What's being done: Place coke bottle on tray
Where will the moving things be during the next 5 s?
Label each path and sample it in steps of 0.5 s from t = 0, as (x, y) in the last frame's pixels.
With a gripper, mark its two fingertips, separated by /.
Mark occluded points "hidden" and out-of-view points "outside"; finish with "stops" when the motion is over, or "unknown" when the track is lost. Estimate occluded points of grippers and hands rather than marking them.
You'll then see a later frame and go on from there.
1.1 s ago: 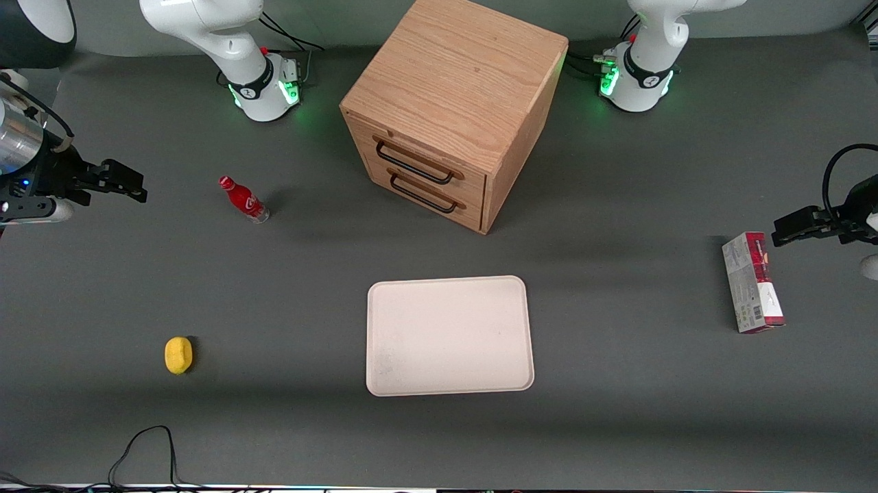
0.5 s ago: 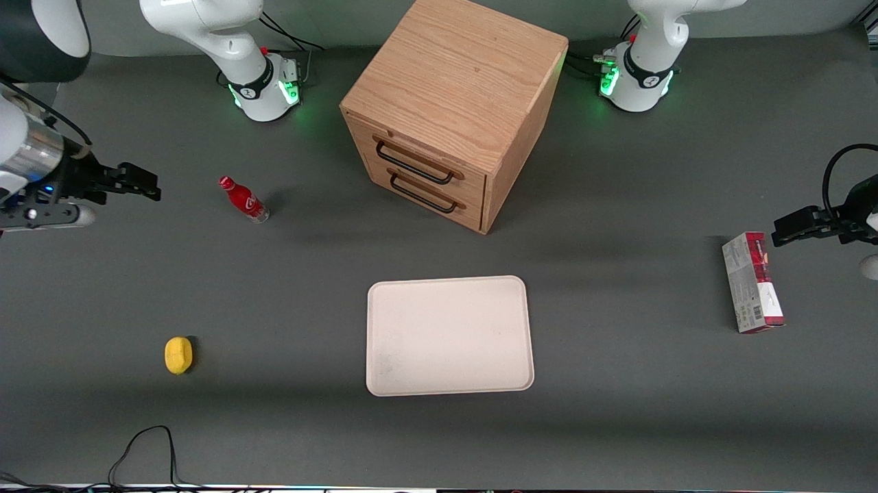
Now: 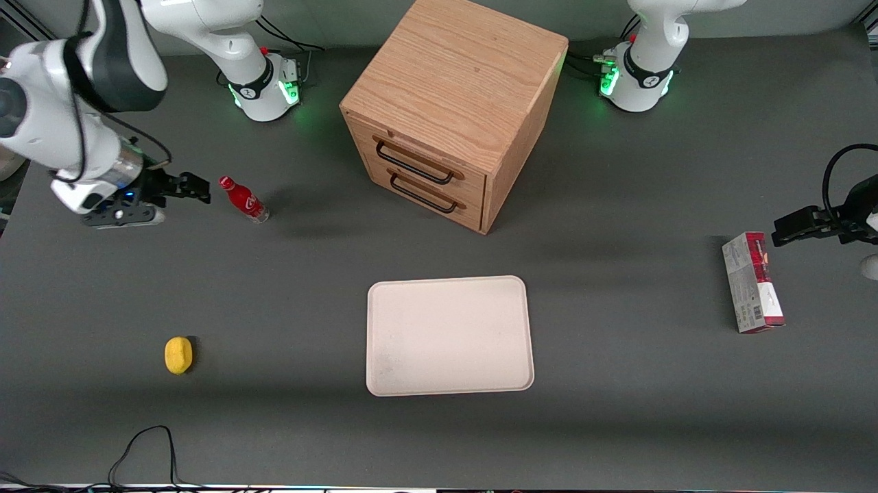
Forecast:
red coke bottle: (244, 200) (244, 200) (244, 200) (244, 200) (243, 201) (235, 206) (223, 213) (263, 229) (356, 269) (391, 322) (386, 344)
gripper: (166, 203)/(207, 200) (200, 187)/(237, 183) (209, 182)/(244, 178) (217, 184)/(241, 181) (225, 185)/(236, 184) (214, 188)/(227, 186) (192, 193)/(207, 190) (230, 197)/(248, 194) (339, 251)/(356, 248) (372, 305)/(387, 301) (366, 327)/(379, 324)

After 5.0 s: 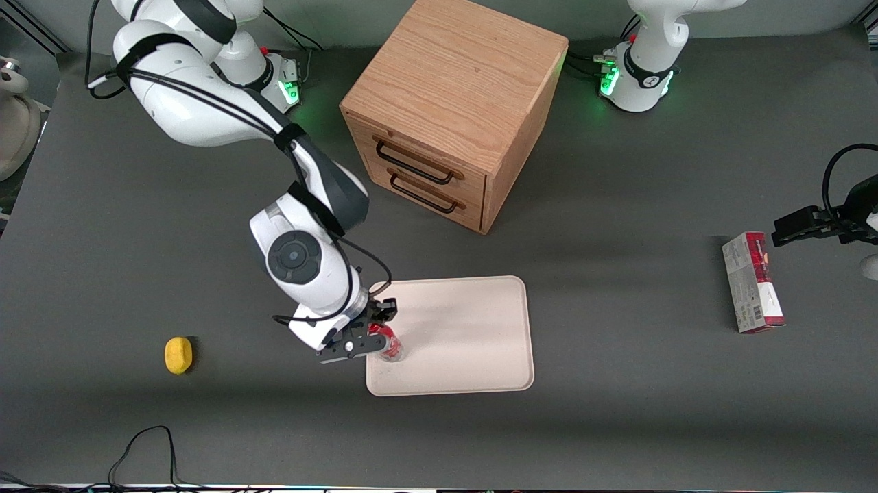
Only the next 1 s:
gripper: (368, 325)/(381, 323) (358, 338)/(380, 335) (339, 341)/(383, 333)

